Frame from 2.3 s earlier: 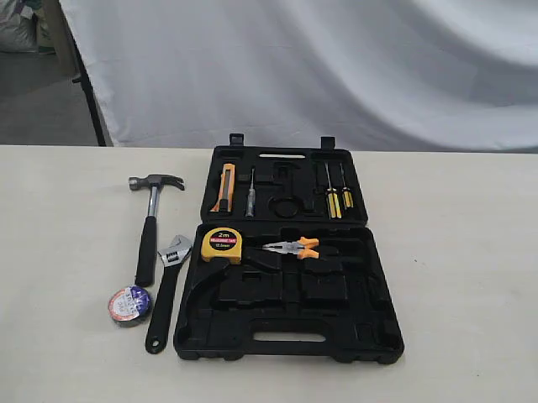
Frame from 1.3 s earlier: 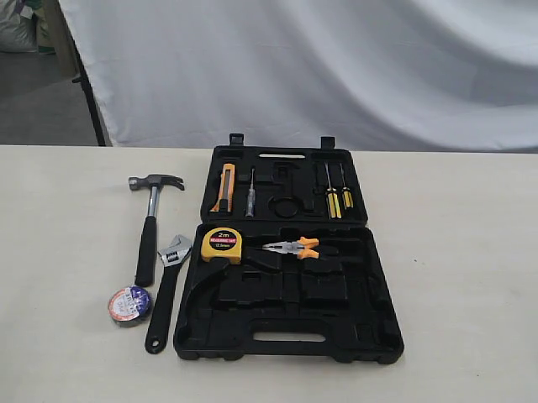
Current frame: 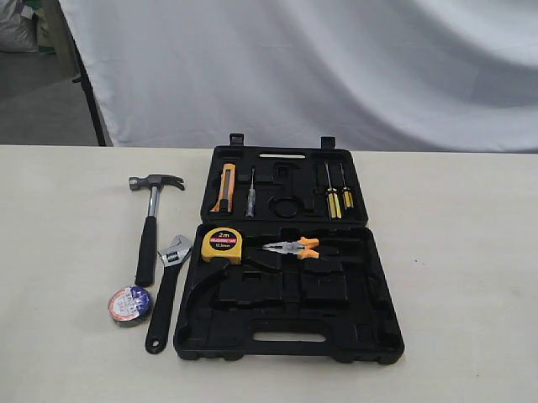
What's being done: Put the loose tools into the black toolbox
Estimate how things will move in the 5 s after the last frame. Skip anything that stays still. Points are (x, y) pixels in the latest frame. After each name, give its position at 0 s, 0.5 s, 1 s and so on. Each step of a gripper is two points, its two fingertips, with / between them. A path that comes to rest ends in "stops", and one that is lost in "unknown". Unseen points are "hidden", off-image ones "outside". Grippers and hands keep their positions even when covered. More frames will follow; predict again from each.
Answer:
roll of black electrical tape: (129, 306) (129, 306) (129, 306) (129, 306) (129, 306) (129, 306) (129, 306) (129, 306) (129, 306) (129, 306) (207, 265)
robot's right gripper: outside outside (420, 334)/(420, 334) (290, 322)/(290, 322) (228, 272)/(228, 272) (211, 244)/(211, 244) (190, 251)/(221, 228) (165, 259)/(209, 229) (105, 303)/(151, 270) (108, 313)/(150, 281) (107, 307)/(147, 273)

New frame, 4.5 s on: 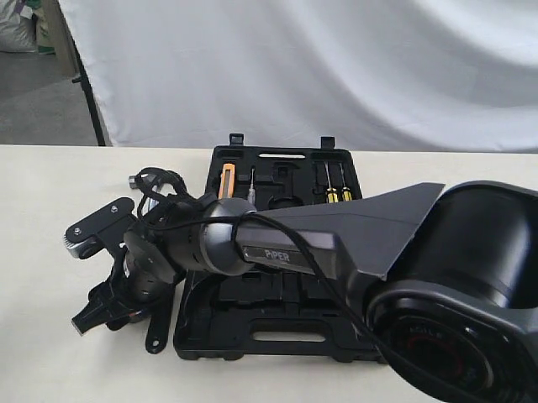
roll of black electrical tape: (129, 306) (207, 265) (284, 225) (350, 216) (317, 189) (298, 203) (288, 201) stops
robot's right gripper: (108, 313)/(150, 281) (107, 307)/(147, 273) (223, 211)/(257, 182) (321, 215)/(357, 203) (293, 186)/(326, 176) (283, 203)/(313, 194) (272, 198)/(303, 191) (269, 199)/(299, 191) (265, 192)/(311, 181) (251, 185)/(252, 185) (152, 204)/(186, 190)

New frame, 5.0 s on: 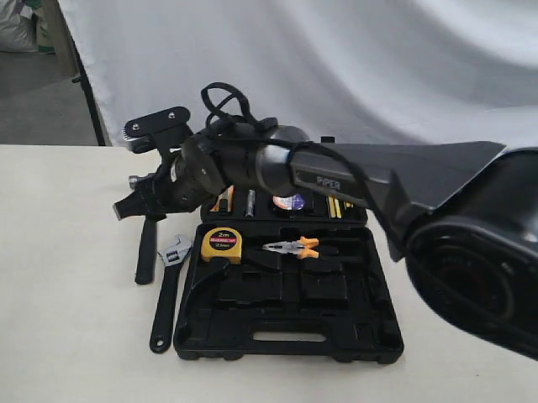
claw hammer with black grip: (152, 228) (152, 228) (132, 232) (112, 253) (97, 281) (83, 309) (69, 338) (61, 364) (46, 399) (101, 401) (126, 401)
robot's right gripper: (152, 204)/(186, 190) (136, 226)/(182, 207) (109, 261)/(143, 242) (117, 276)/(135, 265) (85, 339)/(102, 329) outside (51, 349)/(115, 297) (45, 386)/(80, 351) outside outside outside

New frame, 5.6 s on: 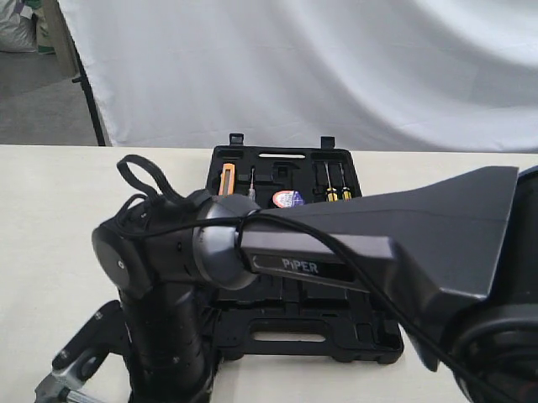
claw hammer with black grip: (126, 401) (126, 401) (126, 401) (184, 362) (241, 323) (287, 294) (285, 304) (284, 302) (284, 308) stops
robot's right gripper: outside (36, 389)/(81, 343) outside/(92, 397) (87, 400)/(97, 385) (202, 259)/(208, 247) (237, 298)/(239, 287) (239, 307)/(240, 297) (235, 257)/(238, 240) (278, 313)/(278, 313) (273, 298)/(273, 298) (151, 289)/(171, 270)

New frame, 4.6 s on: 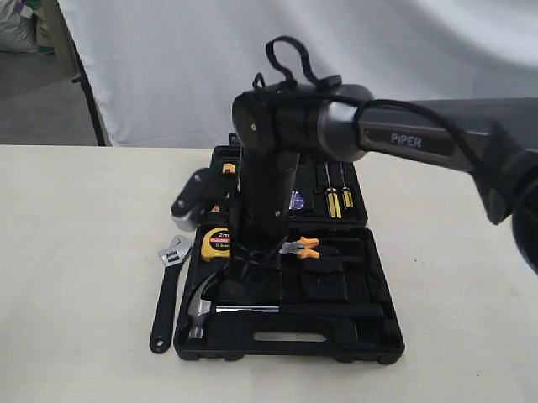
adjustable wrench with black handle: (170, 293) (170, 293) (170, 293) (157, 306) (126, 338) (124, 341) (120, 338) (95, 373) (102, 395) (113, 401) hidden
robot's right gripper: (256, 279)/(256, 279) (126, 308)/(160, 278) (137, 299)/(175, 275) (135, 299)/(174, 277) (88, 351)/(128, 317) (85, 312)/(128, 282) (103, 321)/(143, 296) (70, 375)/(99, 348) outside outside outside

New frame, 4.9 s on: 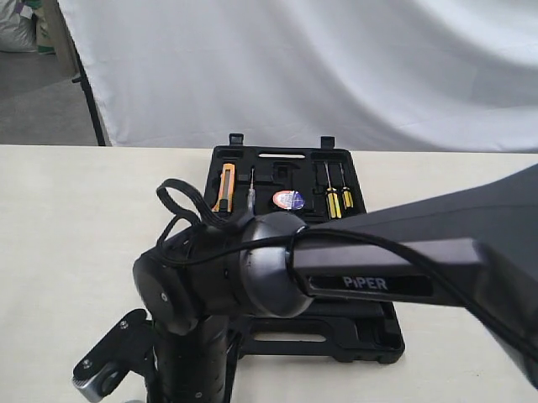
robot's right gripper: outside outside outside/(169, 401) outside outside outside outside/(150, 391) outside/(138, 384) outside/(139, 400) outside/(161, 356) (216, 318)/(244, 279)

